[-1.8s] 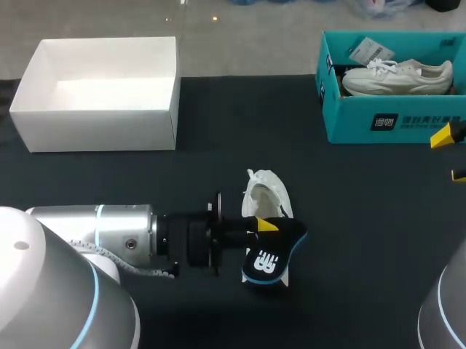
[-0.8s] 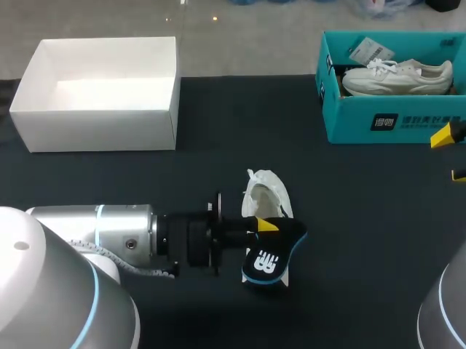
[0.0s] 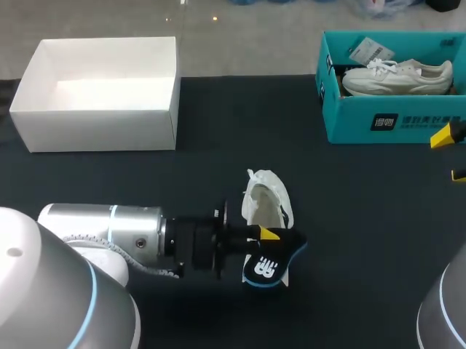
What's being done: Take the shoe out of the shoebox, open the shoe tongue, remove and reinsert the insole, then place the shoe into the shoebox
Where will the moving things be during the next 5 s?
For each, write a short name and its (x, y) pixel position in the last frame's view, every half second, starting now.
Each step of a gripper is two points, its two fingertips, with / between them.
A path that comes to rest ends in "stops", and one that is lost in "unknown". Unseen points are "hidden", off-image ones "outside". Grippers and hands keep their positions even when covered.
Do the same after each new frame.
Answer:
black insole with blue edge: (275, 255) (282, 249) (285, 246) (262, 254) (241, 256) (238, 253) (243, 249) (249, 247) (256, 245) (268, 242) (284, 242)
robot's left gripper: (278, 240)/(278, 243) (284, 234)/(284, 237) (289, 231)/(289, 234) (264, 238)/(263, 241) (236, 242)/(236, 245) (240, 238)/(239, 241) (245, 236)/(245, 239) (252, 232)/(252, 235) (252, 231)/(251, 234) (267, 224)/(267, 227) (283, 227)/(282, 230)

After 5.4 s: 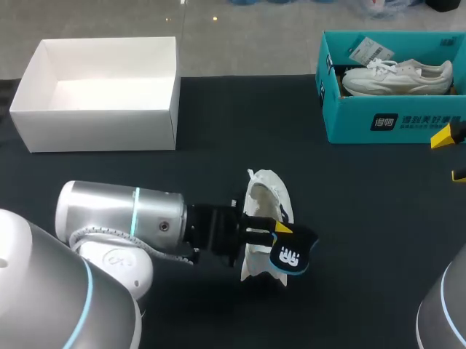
black insole with blue edge: (293, 248) (287, 250) (281, 253) (271, 257) (262, 257) (260, 252) (262, 250) (264, 250) (262, 243) (263, 233) (267, 234)
robot's left gripper: (290, 233)/(290, 236) (295, 230)/(294, 233) (279, 235)/(279, 238) (265, 243)/(264, 246) (259, 243)/(258, 246) (259, 242)/(259, 245) (263, 238)/(263, 241) (269, 232)/(267, 243) (263, 242)/(263, 246) (264, 235)/(263, 238) (275, 223)/(274, 237)

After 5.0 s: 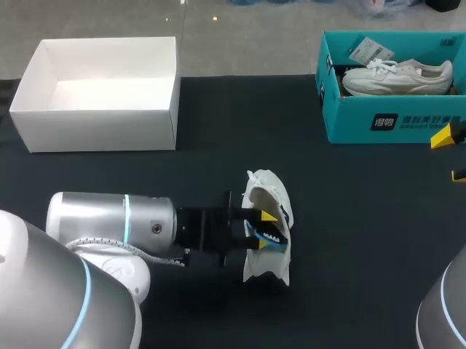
black insole with blue edge: (267, 234) (262, 230) (263, 223) (265, 222) stops
robot's left gripper: (275, 223)/(274, 237) (266, 238)/(266, 241) (266, 231)/(266, 233) (276, 221)/(275, 232) (270, 233)/(270, 236) (271, 228)/(270, 231) (281, 219)/(279, 233) (270, 232)/(270, 235) (273, 227)/(273, 231) (281, 223)/(280, 235) (268, 232)/(268, 238)

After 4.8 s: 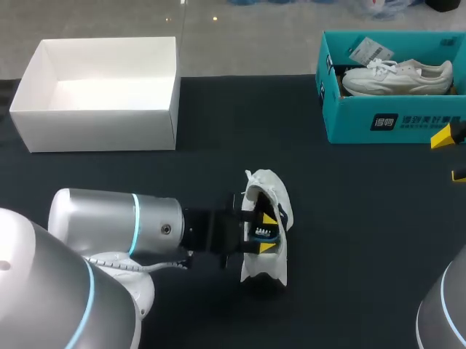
robot's left gripper: (274, 225)/(273, 243) (269, 234)/(269, 236) (276, 233)/(276, 236) (275, 216)/(272, 245) (273, 215)/(271, 223) (255, 213)/(255, 213) (253, 211)/(253, 211) (252, 217)/(251, 218) (255, 218)/(254, 218) (267, 227)/(266, 227) (266, 240)/(266, 240)

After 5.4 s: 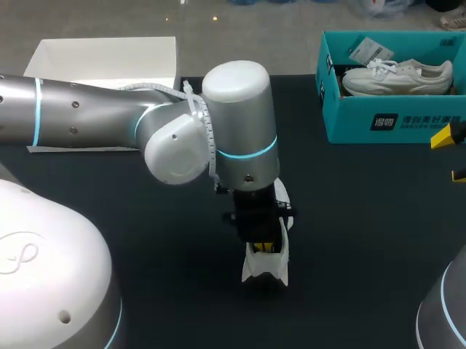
robot's left gripper: (266, 249)/(265, 249) (266, 253)/(265, 254) (269, 246)/(269, 246) (268, 255)/(267, 255) (268, 263)/(268, 263) (272, 255)/(271, 255) (270, 267)/(269, 267) (263, 243)/(262, 243) (263, 224)/(262, 224) (262, 221)/(261, 221) (275, 224)/(250, 224)

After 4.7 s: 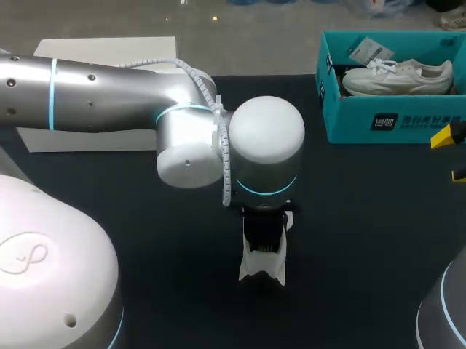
robot's left gripper: (267, 224)/(258, 224) (281, 222)/(244, 222) (276, 205)/(246, 206) (264, 203)/(263, 203) (262, 222)/(262, 222) (263, 214)/(262, 214) (263, 224)/(262, 224) (265, 213)/(265, 213) (266, 217)/(265, 217) (266, 234)/(265, 234) (268, 235)/(268, 236)

